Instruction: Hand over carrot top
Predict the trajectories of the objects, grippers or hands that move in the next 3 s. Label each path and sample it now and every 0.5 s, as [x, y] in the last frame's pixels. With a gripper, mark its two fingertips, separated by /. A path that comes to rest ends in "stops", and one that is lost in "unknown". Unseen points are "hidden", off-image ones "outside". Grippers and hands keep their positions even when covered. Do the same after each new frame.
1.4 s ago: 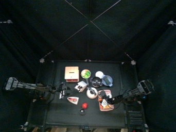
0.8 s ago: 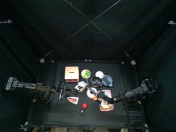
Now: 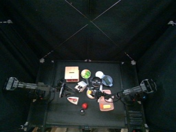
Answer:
orange toy carrot top: [90, 92] [89, 92] [87, 92] [87, 91] stops
left gripper: [75, 91]/[75, 94] [80, 90]/[79, 93] [84, 89]/[83, 93] [86, 89]/[86, 93] [88, 88]/[87, 92] stops

